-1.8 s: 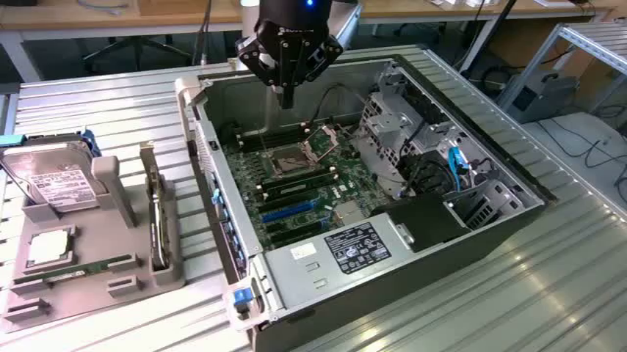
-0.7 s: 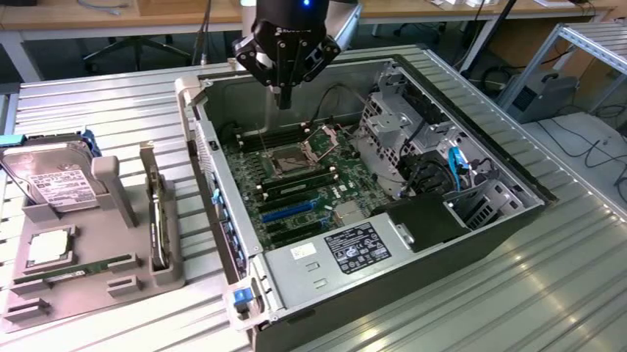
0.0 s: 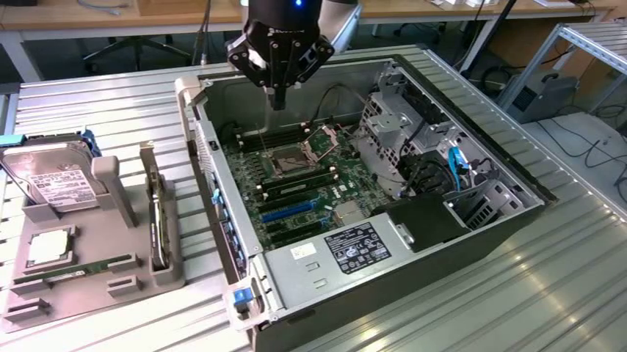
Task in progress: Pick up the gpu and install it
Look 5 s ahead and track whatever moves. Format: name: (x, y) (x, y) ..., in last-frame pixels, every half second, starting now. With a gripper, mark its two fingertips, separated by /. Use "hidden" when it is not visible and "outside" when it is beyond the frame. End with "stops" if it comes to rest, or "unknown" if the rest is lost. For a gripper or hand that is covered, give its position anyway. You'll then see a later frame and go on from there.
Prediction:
gripper: (277, 105)/(277, 105) (274, 106)/(274, 106) (271, 106)/(271, 106) (269, 107)/(269, 107) (267, 107)/(267, 107) (266, 107)/(265, 107) (264, 108)/(263, 108) (262, 108)/(262, 108) (260, 108)/(260, 108) stops

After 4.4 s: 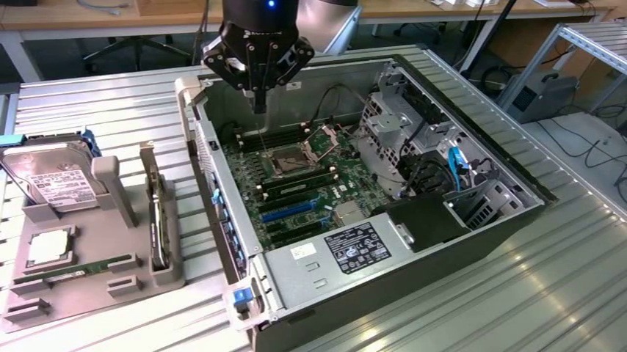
gripper: (259, 108)/(258, 109) (256, 109)/(255, 109) (254, 109)/(253, 109) (241, 112)/(241, 112) (228, 114)/(227, 114) (225, 114)/(225, 114) (223, 115)/(223, 115) (221, 115)/(220, 115) (219, 116)/(218, 116) (216, 116)/(216, 116) (213, 117)/(213, 117)

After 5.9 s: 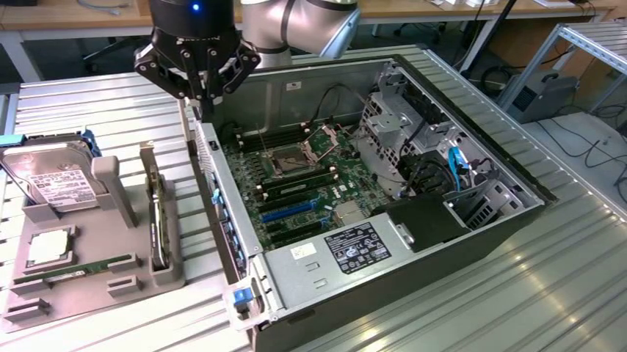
gripper: (209, 117)/(208, 117) (207, 118)/(206, 118) (204, 118)/(204, 118) (203, 119)/(202, 119) (200, 119)/(200, 119) (198, 119)/(198, 120) (196, 120)/(195, 120) (194, 120)/(193, 120) (191, 121)/(190, 121) (188, 121)/(187, 121) (185, 122)/(185, 122)

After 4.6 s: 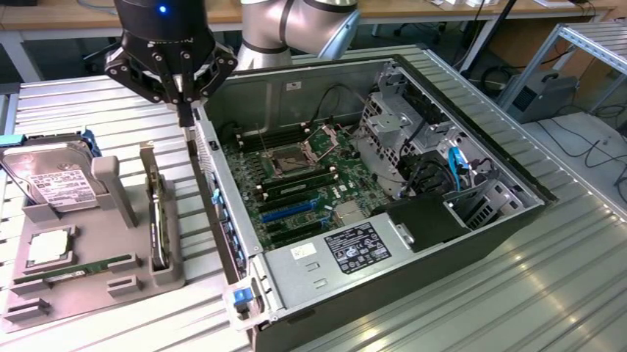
gripper: (187, 121)/(187, 121) (185, 122)/(184, 122) (182, 122)/(182, 123) (180, 123)/(179, 123) (178, 123)/(178, 123) (176, 124)/(176, 124) (175, 124)/(175, 124) (173, 124)/(173, 124) (171, 125)/(171, 125) (168, 125)/(167, 125) (164, 126)/(164, 126)

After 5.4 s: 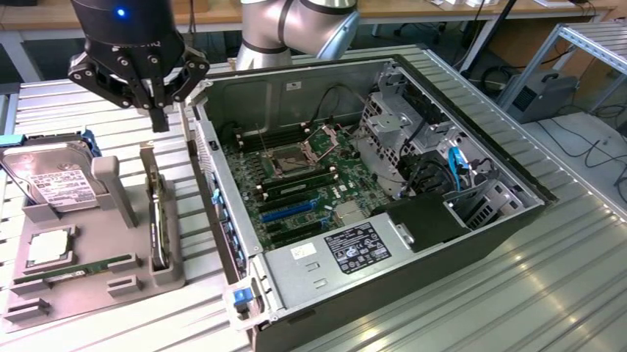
gripper: (162, 127)/(162, 127) (158, 127)/(158, 127) (155, 128)/(154, 128) (153, 129)/(152, 129) (152, 131)/(152, 131) (152, 132)/(152, 132) (152, 133)/(152, 133) stops

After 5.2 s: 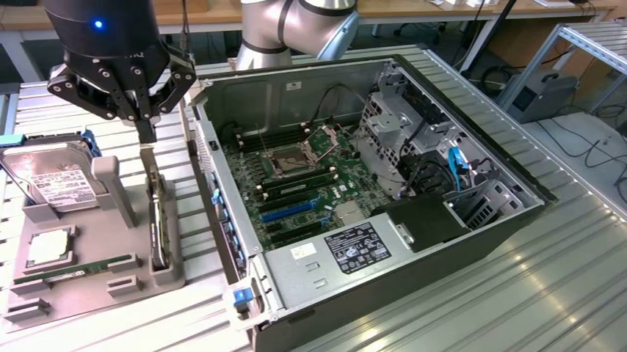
gripper: (150, 137)/(149, 137) (149, 138)/(148, 138) (148, 139)/(148, 139) (148, 140)/(147, 140) (147, 141)/(147, 141) (147, 142)/(146, 142) (146, 143)/(145, 143) (144, 145)/(144, 145) (142, 147)/(141, 147) (140, 148)/(139, 148) (138, 150)/(138, 150)

